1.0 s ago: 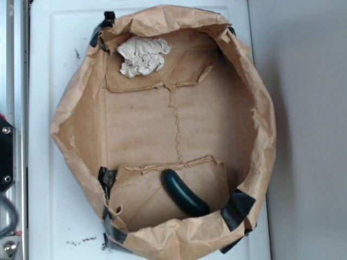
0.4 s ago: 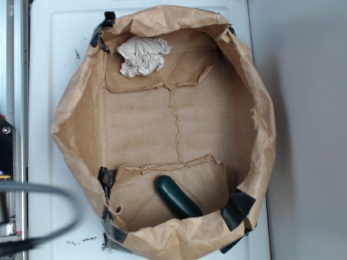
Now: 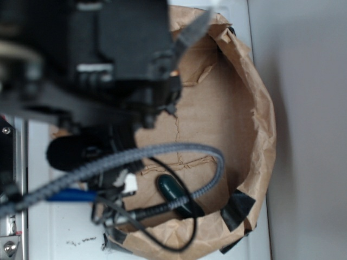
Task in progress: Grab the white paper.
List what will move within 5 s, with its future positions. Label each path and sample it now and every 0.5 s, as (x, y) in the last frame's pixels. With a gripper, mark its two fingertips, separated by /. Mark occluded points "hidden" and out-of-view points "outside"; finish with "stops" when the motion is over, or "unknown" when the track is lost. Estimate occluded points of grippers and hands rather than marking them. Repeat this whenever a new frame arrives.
brown paper bag: (165, 133) (165, 133) (167, 133) (166, 133) (166, 133) (165, 133) (165, 133) (172, 131) (173, 129) (171, 131) (171, 131)
black robot gripper: (129, 187)/(103, 108) (153, 121)/(123, 69) (173, 97)/(134, 53) (191, 107)/(142, 64) (208, 116)/(149, 75) (216, 122)/(149, 84) (183, 119)/(122, 87) (174, 88)/(114, 65) (175, 76)/(118, 57) (162, 79)/(103, 59) (161, 79)/(109, 59)

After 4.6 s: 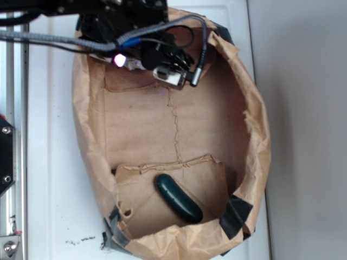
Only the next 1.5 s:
black robot gripper: (160, 80)/(100, 59) (161, 78)/(111, 59) (162, 76)/(122, 59) (164, 75)/(133, 60)

